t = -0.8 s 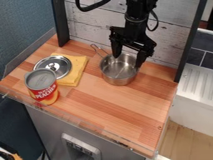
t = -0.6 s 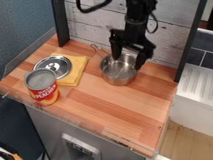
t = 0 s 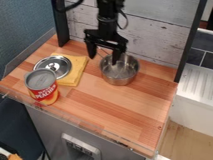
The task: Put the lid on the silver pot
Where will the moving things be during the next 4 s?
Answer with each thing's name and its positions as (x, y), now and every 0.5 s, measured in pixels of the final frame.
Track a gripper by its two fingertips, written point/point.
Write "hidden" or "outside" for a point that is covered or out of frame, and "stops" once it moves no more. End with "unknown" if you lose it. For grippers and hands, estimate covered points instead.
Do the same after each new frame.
round silver lid: (52, 68) (52, 68) (52, 68) (52, 69) (52, 69) (69, 57) (107, 61) (125, 64) (122, 66)
black robot gripper: (92, 58)/(114, 65) (61, 55)/(82, 60) (48, 64)/(68, 68) (44, 68)/(60, 71) (47, 69)/(55, 70) (66, 57)/(73, 58) (103, 61)/(110, 62) (120, 65)/(127, 67) (117, 66)/(124, 68)

